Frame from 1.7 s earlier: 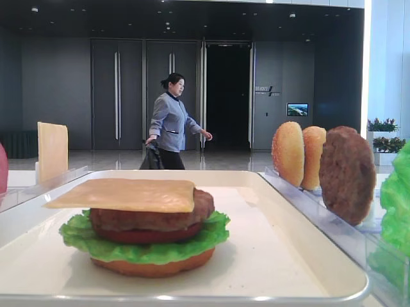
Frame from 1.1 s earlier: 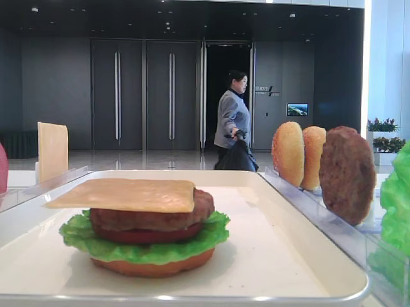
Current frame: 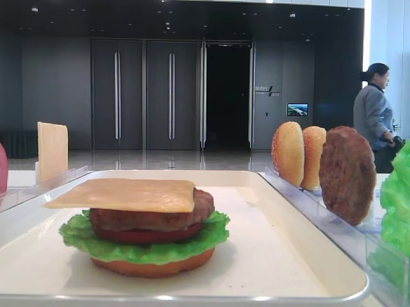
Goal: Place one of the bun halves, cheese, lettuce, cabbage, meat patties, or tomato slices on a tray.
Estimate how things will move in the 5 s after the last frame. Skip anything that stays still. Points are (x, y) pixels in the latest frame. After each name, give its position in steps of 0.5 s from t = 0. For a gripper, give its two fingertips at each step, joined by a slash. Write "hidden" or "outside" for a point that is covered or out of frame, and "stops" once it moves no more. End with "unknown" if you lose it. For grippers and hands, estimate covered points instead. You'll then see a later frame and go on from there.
robot's right gripper: outside outside outside outside outside outside outside outside (383, 58)/outside (365, 89)/(408, 84) (390, 104)/outside

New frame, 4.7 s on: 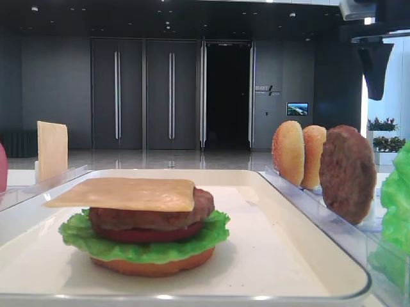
robot's right gripper: (383, 99)/outside (388, 113)/outside (358, 108)/(399, 106) (275, 87)/(313, 87) (277, 88)/(316, 88) (269, 98)/(307, 99) (263, 109)/(300, 111) (259, 117)/(297, 119) (258, 117)/(295, 118) (259, 132)/(296, 132) (263, 137)/(297, 138)

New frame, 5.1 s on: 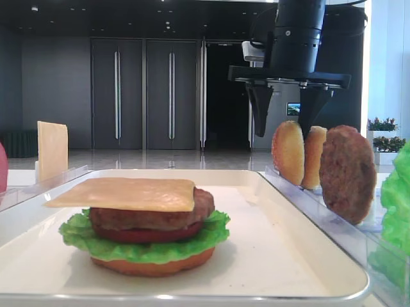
sesame top bun half: (288, 153) (288, 153) (289, 144) (290, 134) (294, 102) (297, 79) (315, 55) (342, 29) (382, 10) hidden hidden
robot's right gripper: (267, 137)/(299, 138) (277, 137)/(294, 138) (278, 138)/(294, 138) (282, 127)/(297, 127) (283, 85)/(298, 86) (287, 55)/(301, 56) (285, 38)/(300, 39) outside outside outside outside

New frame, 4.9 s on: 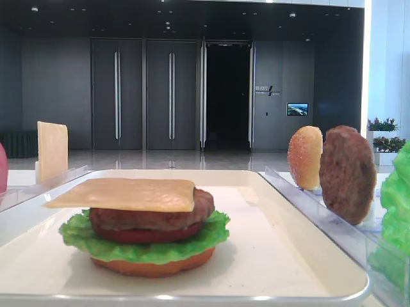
sesame top bun half: hidden hidden (383, 0) hidden hidden hidden (146, 16) (141, 69) (119, 88) (104, 100) (104, 127)
robot's right gripper: outside outside outside outside outside outside outside (157, 24)/(171, 51) (139, 41)/(152, 69) (125, 54)/(139, 81) (125, 80)/(138, 106)

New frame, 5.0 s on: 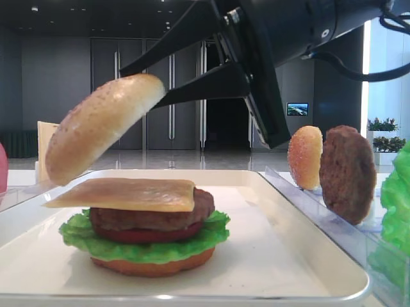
sesame top bun half: (102, 127) (125, 130) (123, 144) (120, 148) (120, 147) (124, 157) (135, 166) (136, 170) (140, 176) stops
robot's right gripper: (124, 79)/(138, 105) (150, 83)/(162, 108) (141, 101)/(154, 126) (140, 99)/(153, 124) (139, 97)/(154, 126) (132, 82)/(161, 140) (139, 94)/(179, 159) (145, 92)/(190, 157) (163, 79)/(208, 133) (217, 81)/(264, 115) (261, 37)/(303, 49)

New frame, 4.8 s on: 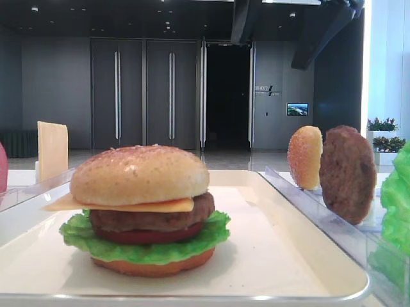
robot's right gripper: (248, 48)/(292, 67) (293, 46)/(335, 52) outside outside outside outside outside outside outside outside outside

